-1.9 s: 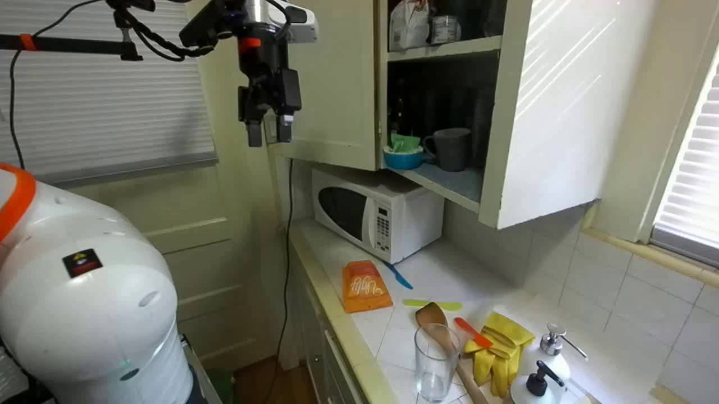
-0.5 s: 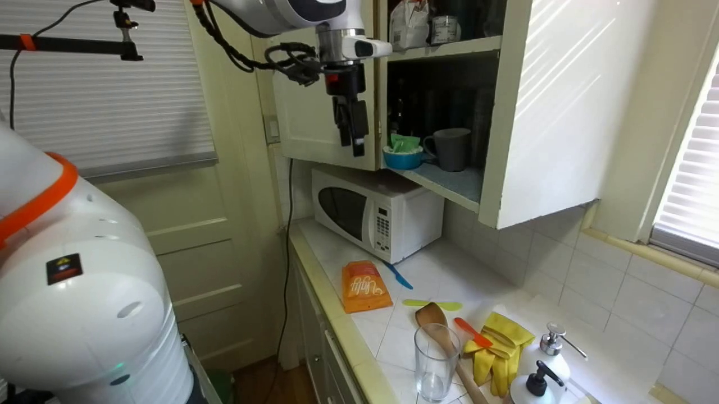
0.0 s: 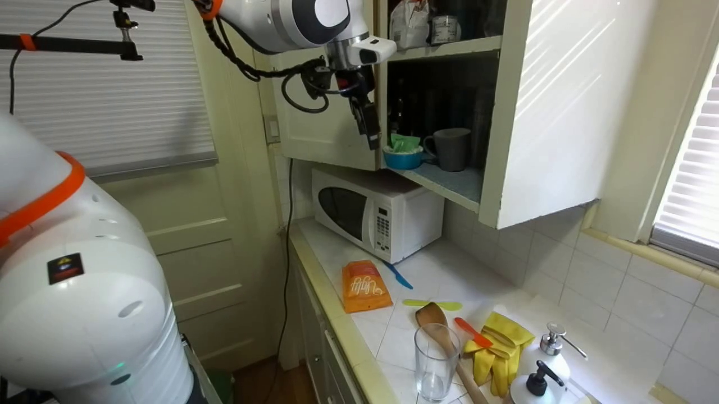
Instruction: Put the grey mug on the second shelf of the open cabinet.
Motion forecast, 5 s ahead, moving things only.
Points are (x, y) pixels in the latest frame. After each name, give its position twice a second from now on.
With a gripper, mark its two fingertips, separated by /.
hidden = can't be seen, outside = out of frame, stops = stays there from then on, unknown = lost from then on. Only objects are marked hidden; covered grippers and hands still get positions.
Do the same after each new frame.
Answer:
blue bowl: (403, 158) (403, 158) (403, 158) (403, 158) (403, 158) (403, 158) (403, 158) (403, 158) (403, 158) (402, 158) (397, 172)
green packet: (404, 144) (404, 144) (404, 144) (404, 144) (404, 144) (403, 144) (402, 144) (401, 144) (401, 144) (402, 144) (396, 165)
white paper coffee filter: (402, 151) (402, 151) (402, 151) (402, 151) (402, 151) (402, 151) (402, 151) (402, 151) (402, 152) (401, 152) (395, 169)
gripper: (376, 149)/(366, 135) (394, 144)/(384, 131) (412, 147)/(404, 132) (412, 147)/(404, 132) (414, 143)/(410, 124) (431, 144)/(428, 123) (435, 145)/(432, 123) (436, 145)/(432, 123) (443, 148)/(440, 125) (447, 152)/(445, 128) (449, 160)/(448, 144)

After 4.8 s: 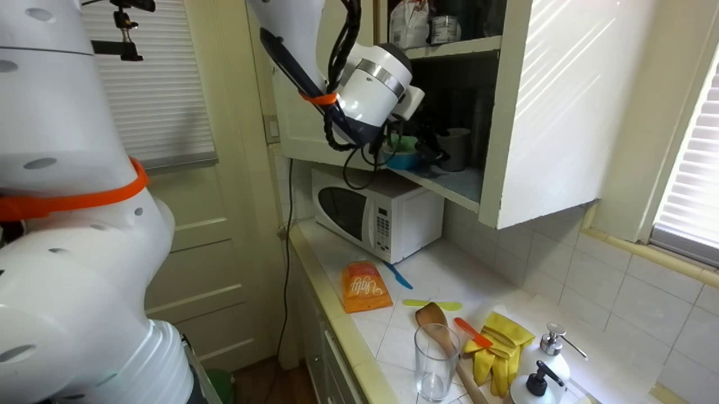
grey mug: (451, 149) (448, 146) (446, 143) (445, 141) (437, 143) (418, 138) (393, 115) (386, 62) (405, 13) (440, 1) (461, 5)
blue bowl: (401, 158) (391, 194) (381, 229) (372, 269) (368, 299) stops
green packet: (402, 145) (386, 194) (369, 244) (358, 281) (357, 288) stops
white paper coffee filter: (400, 153) (389, 195) (377, 237) (368, 272) (364, 284) stops
gripper: (448, 159)/(447, 137) (450, 158)/(450, 150) (446, 156)/(447, 154) (444, 150)/(444, 148) (437, 155)/(438, 152) (408, 145)/(410, 143) (385, 116)/(387, 115) (376, 59)/(379, 58) outside outside outside

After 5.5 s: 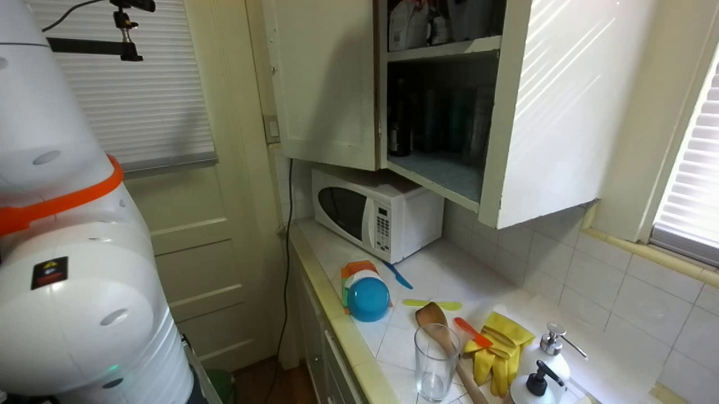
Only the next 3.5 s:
grey mug: (469, 13) (472, 12) (480, 11) (484, 13) stops
gripper: outside outside outside (484, 1)/outside (482, 1)/outside outside outside outside

